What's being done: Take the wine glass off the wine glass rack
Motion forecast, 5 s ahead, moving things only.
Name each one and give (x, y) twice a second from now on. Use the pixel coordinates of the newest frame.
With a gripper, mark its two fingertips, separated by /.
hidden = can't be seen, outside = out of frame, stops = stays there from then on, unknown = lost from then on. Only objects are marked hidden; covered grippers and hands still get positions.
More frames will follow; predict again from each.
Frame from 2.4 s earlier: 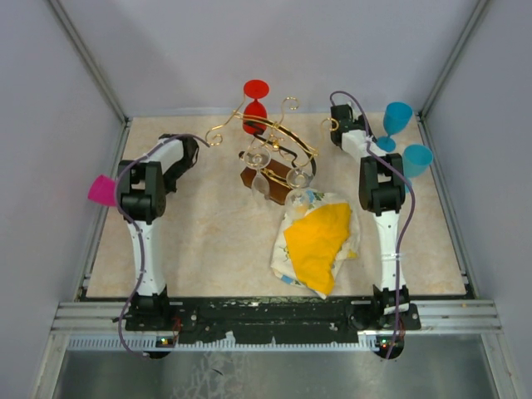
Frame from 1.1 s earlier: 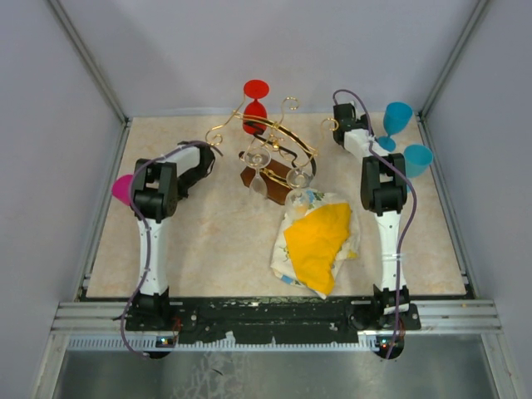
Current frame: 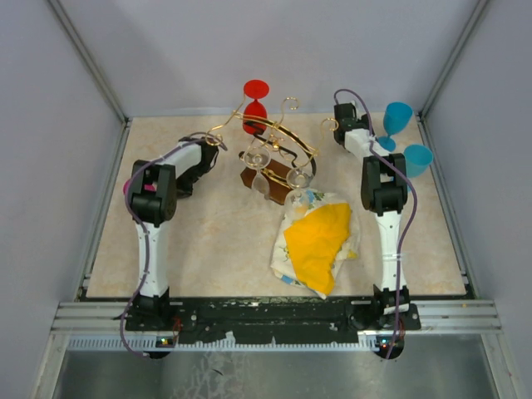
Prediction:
robot's left gripper: (159, 196)/(172, 200) (164, 188)/(182, 191) (171, 176)/(189, 175) (173, 159)/(190, 155) (159, 131)/(179, 126) (154, 122)/(173, 115) (159, 127)/(178, 121) stops
robot's right gripper: (362, 148)/(376, 142) (363, 148)/(376, 142) (362, 145)/(377, 140) (361, 120)/(376, 117) (351, 82)/(370, 81) (305, 69)/(312, 70) (278, 79)/(284, 82) (265, 92)/(271, 96) (264, 92)/(269, 96) (257, 90)/(263, 94) (257, 91)/(259, 93)

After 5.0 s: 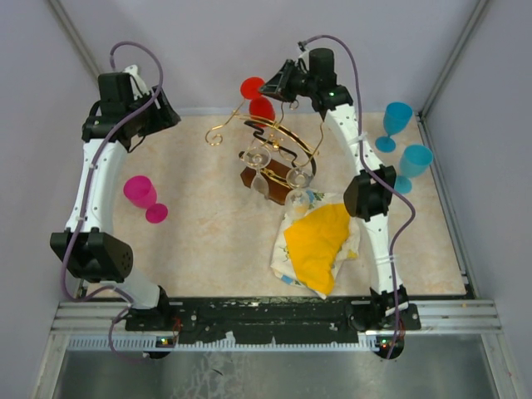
red wine glass: (258, 102) (256, 98) (254, 95) (253, 91) (260, 92) (268, 95) (289, 91) (324, 82) (360, 72) (379, 69) (390, 74)
robot's left gripper: (159, 125)/(179, 118) (159, 124)/(179, 118) (159, 123)/(179, 117) (159, 123)/(179, 117) (159, 123)/(179, 117) (156, 123)/(176, 117) (155, 125)/(176, 118) (155, 125)/(175, 118) (157, 129)/(178, 122) (160, 137)/(180, 130) (161, 140)/(181, 133)
robot's right gripper: (257, 91)/(258, 92) (255, 91)/(255, 91) (261, 85)/(261, 85) (256, 82)/(257, 82) (253, 92)/(253, 92) (263, 87)/(263, 88) (290, 83)/(291, 83) (312, 76)/(312, 77) (334, 79)/(335, 79) (350, 83)/(350, 83) (358, 92)/(358, 91)

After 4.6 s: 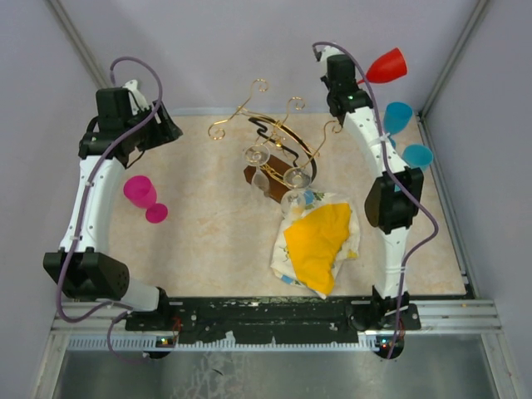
red wine glass: (380, 71) (395, 75) (390, 92) (389, 96) (388, 100) (386, 102) (383, 103) (376, 105) (369, 106) (364, 115) (363, 123)
robot's left gripper: (161, 139)/(181, 132) (163, 141)/(182, 134) (166, 142)/(184, 136) (169, 144)/(187, 137) (172, 145)/(189, 139) (173, 145)/(190, 138) (175, 146)/(191, 139) (177, 148)/(194, 142) (180, 151)/(196, 144) stops
robot's right gripper: (350, 87)/(350, 87) (366, 90)/(366, 90) (364, 106)/(364, 105) (365, 107)/(366, 107) (363, 116)/(363, 116) (363, 114)/(363, 114) (357, 122)/(358, 122) (352, 124)/(352, 124) (348, 130)/(348, 130) (346, 140)/(347, 140) (346, 149)/(346, 149)

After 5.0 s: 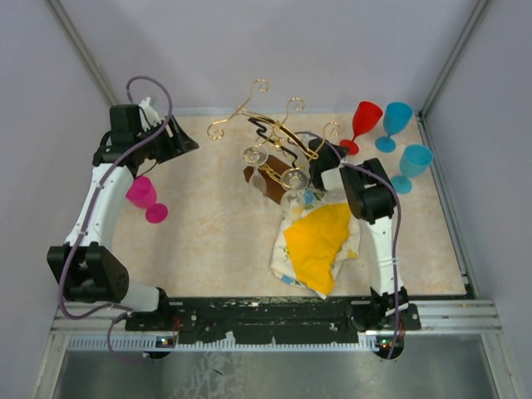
red wine glass: (362, 124) (360, 129) (358, 131) (356, 132) stops
robot's right gripper: (346, 150)/(346, 150) (344, 156)/(345, 154) (343, 159)/(346, 153) (341, 162)/(345, 155) (337, 164)/(343, 157) (329, 165)/(339, 154) (329, 165)/(341, 153) (327, 166)/(340, 155) (327, 169)/(340, 158) (328, 182)/(342, 170) (331, 191)/(346, 180)

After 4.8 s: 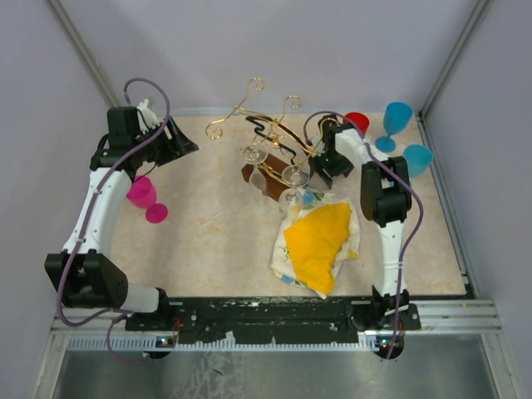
yellow and floral cloth: (316, 242) (316, 242) (315, 245) (313, 250) (313, 253) stops
robot's left gripper: (182, 154)/(197, 147) (182, 155)/(197, 148) (182, 156)/(197, 149) (183, 157)/(198, 150) (183, 157)/(198, 150) (183, 160)/(198, 153) (181, 158)/(196, 151) (189, 155)/(204, 149) (194, 158)/(208, 153) stops
robot's right gripper: (330, 188)/(344, 177) (332, 194)/(348, 184) (335, 200)/(352, 189) (336, 207)/(355, 195) (341, 210)/(362, 199) (351, 215)/(373, 205) (363, 204)/(387, 196) (379, 185)/(395, 182) (353, 182)/(373, 182) (345, 228)/(367, 230) (307, 255)/(331, 260)

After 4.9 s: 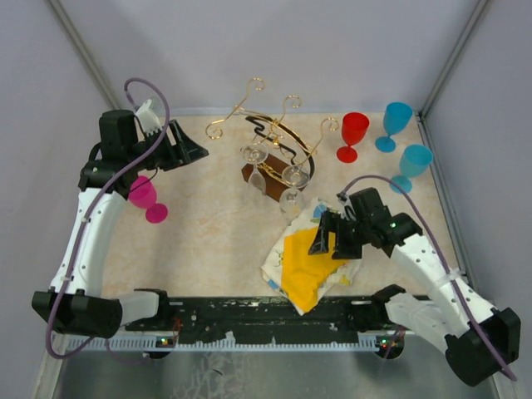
yellow and floral cloth: (313, 255) (319, 256) (325, 257) (331, 258) (331, 257) (334, 251) (341, 239) stops
robot's left gripper: (193, 157)/(207, 152) (193, 157)/(207, 151) (192, 157)/(207, 151) (192, 156)/(207, 151) (191, 154)/(206, 148) (190, 155)/(206, 149) (197, 163)/(212, 157) (227, 163)/(237, 159) (237, 159)/(246, 155) (243, 152)/(251, 148) (247, 148)/(252, 145)
robot's right gripper: (310, 251)/(332, 255) (302, 264)/(326, 272) (330, 251)/(357, 264) (303, 244)/(327, 255) (319, 253)/(344, 269) (326, 244)/(350, 262) (338, 195)/(363, 212) (338, 183)/(362, 199) (336, 186)/(360, 202) (334, 194)/(358, 210) (334, 195)/(357, 211)

